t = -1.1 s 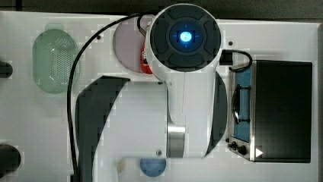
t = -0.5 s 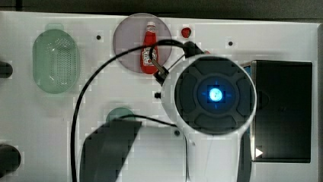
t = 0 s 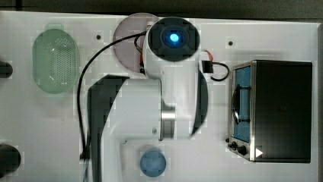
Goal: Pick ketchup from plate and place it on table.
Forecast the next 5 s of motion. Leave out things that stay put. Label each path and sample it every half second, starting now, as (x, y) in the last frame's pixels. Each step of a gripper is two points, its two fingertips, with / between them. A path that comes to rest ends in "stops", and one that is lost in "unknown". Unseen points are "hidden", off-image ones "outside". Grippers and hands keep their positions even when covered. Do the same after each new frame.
red ketchup bottle: (149, 49) hidden hidden hidden hidden hidden hidden hidden hidden (172, 40) (176, 73)
gripper: (175, 95)/(152, 75) (167, 85)/(145, 73) (169, 65)/(146, 58) (166, 49)/(144, 46) (160, 54)/(140, 53) (158, 51)/(139, 51) (155, 48)/(142, 47) (155, 51)/(141, 50) (164, 36)/(147, 33) (189, 51)/(169, 46) (187, 93)/(170, 88)

